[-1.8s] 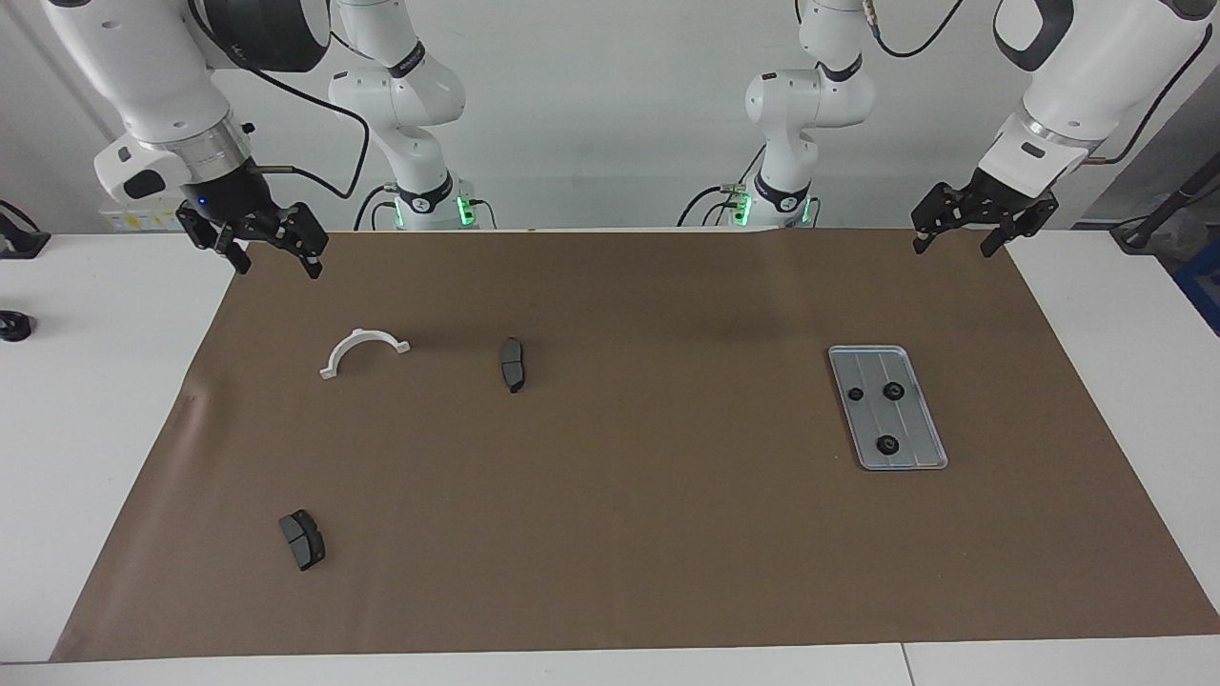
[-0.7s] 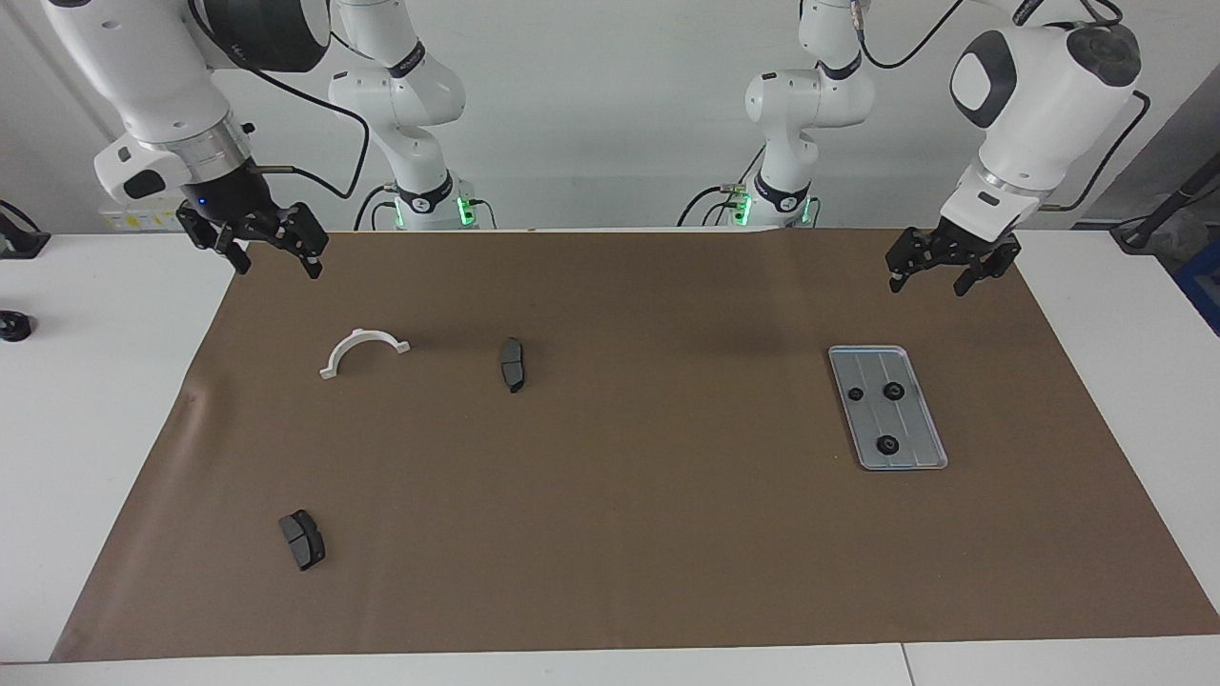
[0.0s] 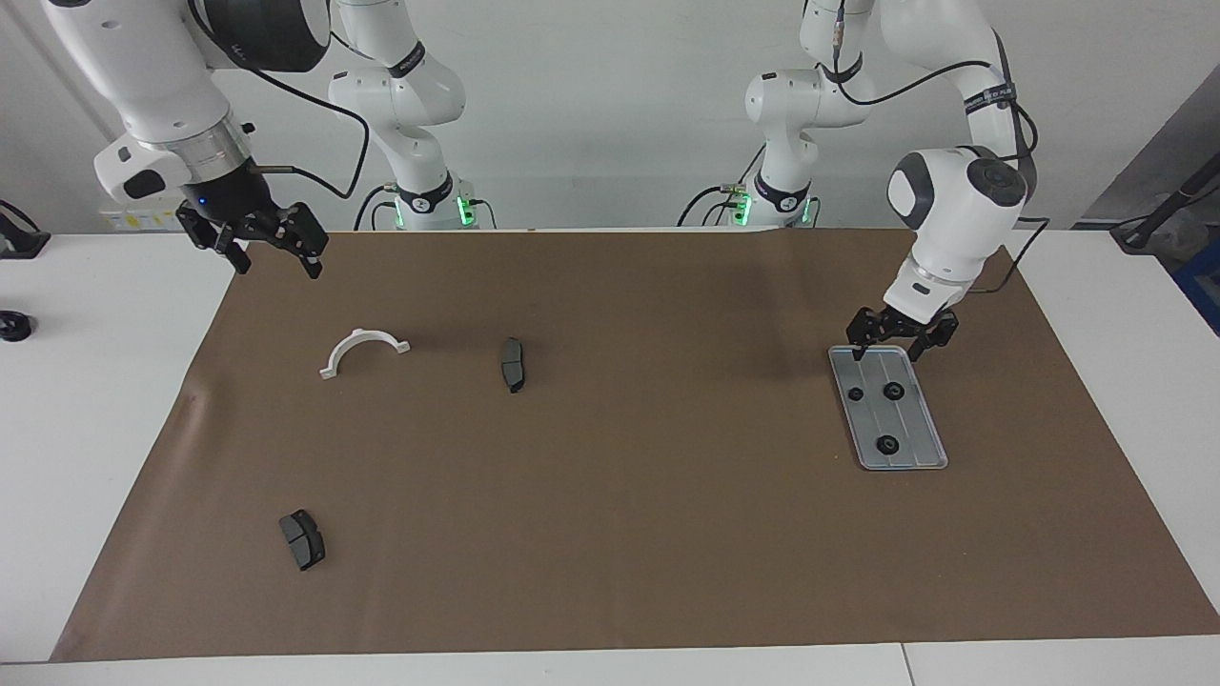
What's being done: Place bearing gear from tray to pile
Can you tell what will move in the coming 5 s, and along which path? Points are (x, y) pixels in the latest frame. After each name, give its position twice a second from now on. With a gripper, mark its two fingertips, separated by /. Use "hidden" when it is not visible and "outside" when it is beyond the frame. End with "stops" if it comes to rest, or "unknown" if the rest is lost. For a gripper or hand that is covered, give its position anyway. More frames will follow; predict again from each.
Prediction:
small black bearing gear: (856, 394) (856, 394) (856, 394) (856, 394) (856, 394) (856, 394) (856, 394) (839, 383) (781, 374) (687, 381) (629, 398)
robot's left gripper: (859, 359)/(911, 359) (844, 387)/(885, 387) (846, 394)/(881, 394) (848, 396)/(879, 395) (851, 398)/(878, 398) (855, 398)/(875, 398) (855, 395)/(869, 395) (858, 382)/(871, 382) (761, 374)/(774, 374) (662, 382)/(676, 381) (620, 402)/(633, 401)

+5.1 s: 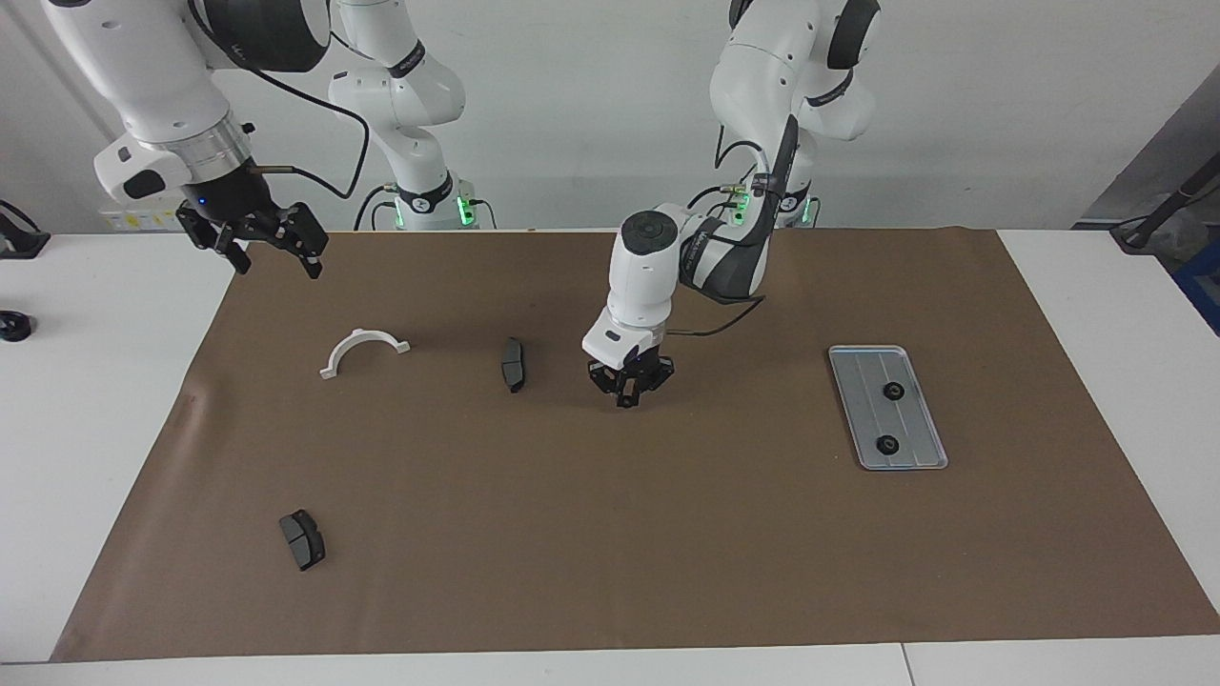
robot's left gripper: (619, 404)/(632, 403) (607, 406)/(649, 403) (669, 420)/(722, 413) (782, 413)/(836, 404) (857, 401)/(909, 395) (884, 389)/(933, 385) (878, 390)/(916, 388) (877, 392)/(908, 389) (886, 393)/(914, 391) stops
robot's right gripper: (246, 269)/(312, 273) (246, 269)/(312, 273) (246, 269)/(313, 273) (327, 290)/(396, 285) (498, 366)/(558, 360) (596, 397)/(648, 391) (597, 411)/(643, 407) (606, 406)/(635, 402) stops

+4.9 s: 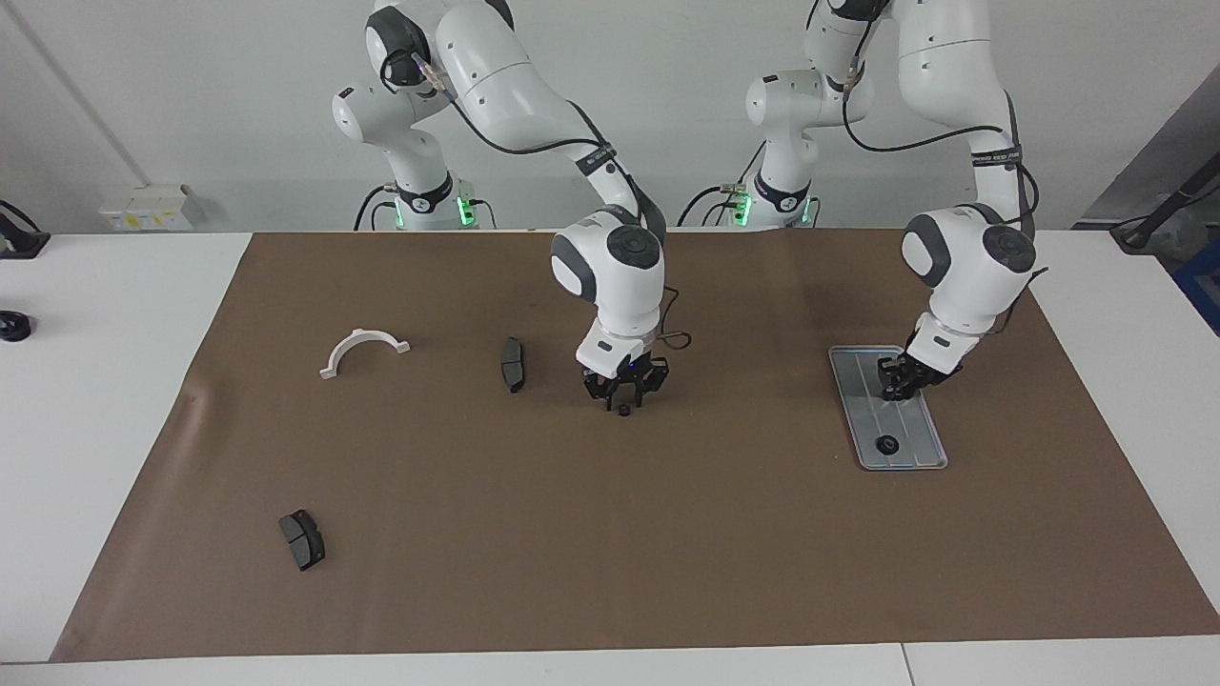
small black bearing gear: (623, 410) (604, 413) (498, 433) (415, 461) (399, 485) stops
black bearing gear: (892, 391) (828, 390) (737, 397) (669, 400) (646, 405) stops
robot's left gripper: (894, 398)/(912, 397) (825, 394)/(843, 393) (730, 402)/(749, 400) (653, 407)/(672, 405) (633, 404)/(655, 402) (643, 411)/(690, 405) (770, 423)/(823, 415) (856, 429)/(911, 425) (882, 431)/(936, 430) (876, 440)/(926, 439) (887, 448)/(929, 446)
robot's right gripper: (609, 409)/(635, 405) (613, 410)/(625, 409) (497, 428)/(510, 427) (391, 450)/(404, 448) (391, 485)/(404, 483) (386, 487)/(418, 482) (414, 434)/(474, 431) (507, 404)/(565, 403) (546, 396)/(603, 396) (587, 400)/(640, 400) (610, 406)/(662, 402)

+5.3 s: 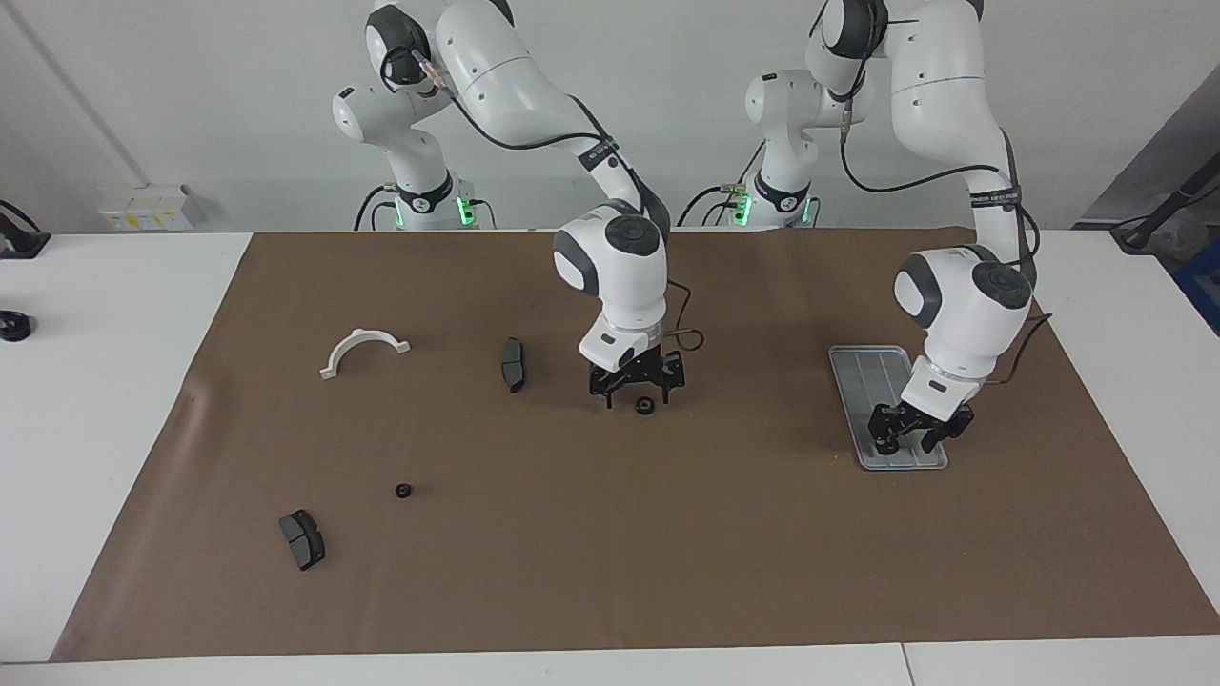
black bearing gear: (644, 406) (644, 406) (644, 406) (642, 407) (610, 415) (489, 432) (412, 446) (339, 459) stops
black bearing gear: (886, 444) (886, 444) (888, 443) (891, 440) (878, 438) (796, 433) (716, 416) (640, 400) stops
robot's left gripper: (882, 453)/(924, 451) (877, 451)/(917, 450) (878, 443)/(903, 442) (884, 433)/(902, 433) (879, 432)/(897, 432) (780, 427)/(798, 427) (674, 405)/(691, 404) (630, 395)/(649, 396) (628, 393)/(681, 394) (720, 372)/(776, 371) (810, 350)/(870, 350)
robot's right gripper: (612, 407)/(663, 402) (620, 406)/(664, 401) (629, 407)/(655, 405) (632, 408)/(652, 405) (618, 417)/(637, 416) (464, 431)/(487, 429) (352, 452)/(374, 448) (329, 460)/(350, 455) (318, 460)/(374, 448) (460, 411)/(517, 408) (574, 396)/(628, 395)

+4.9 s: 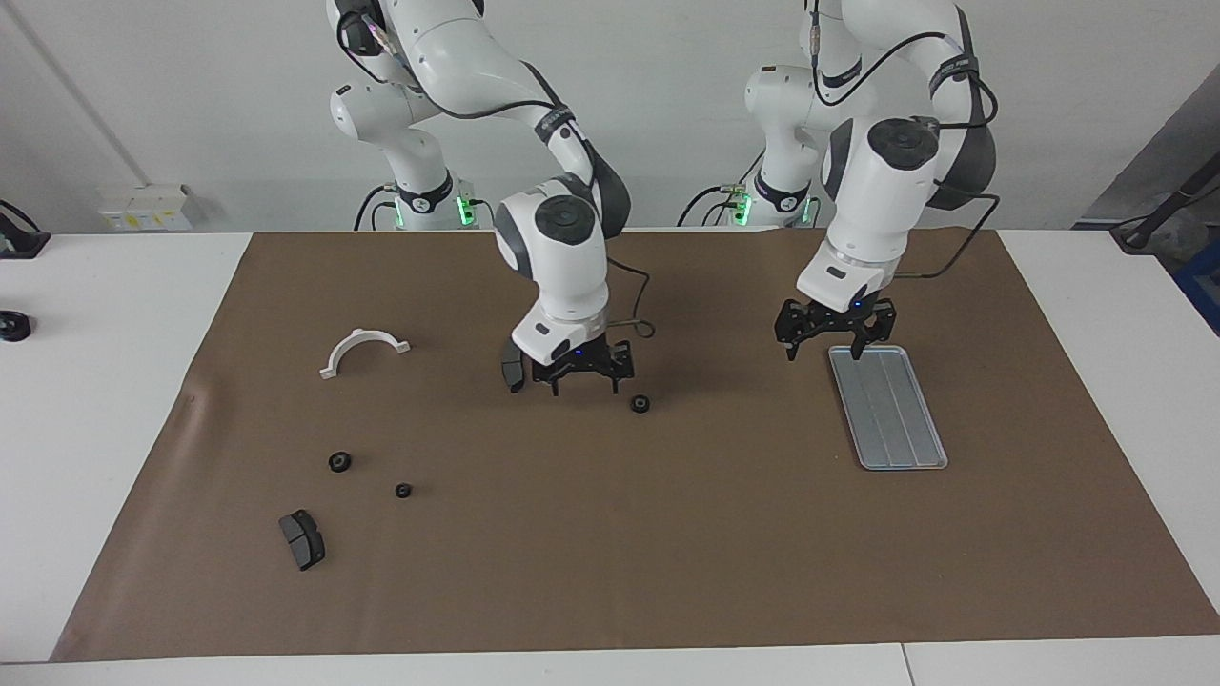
black bearing gear: (640, 404) (640, 404) (640, 404) (640, 404) (622, 406) (486, 404) (387, 414) stops
robot's left gripper: (793, 357)/(852, 356) (872, 317)/(935, 320) (923, 279)/(990, 282) (915, 266)/(980, 269) stops
robot's right gripper: (553, 393)/(607, 391) (614, 412)/(665, 406) (615, 409)/(664, 402) (629, 410)/(648, 407) (617, 414)/(636, 411) (477, 410)/(499, 407) (378, 417)/(399, 413) (379, 418)/(399, 414) (375, 414)/(429, 409) (308, 378)/(372, 379) (228, 278)/(296, 285)

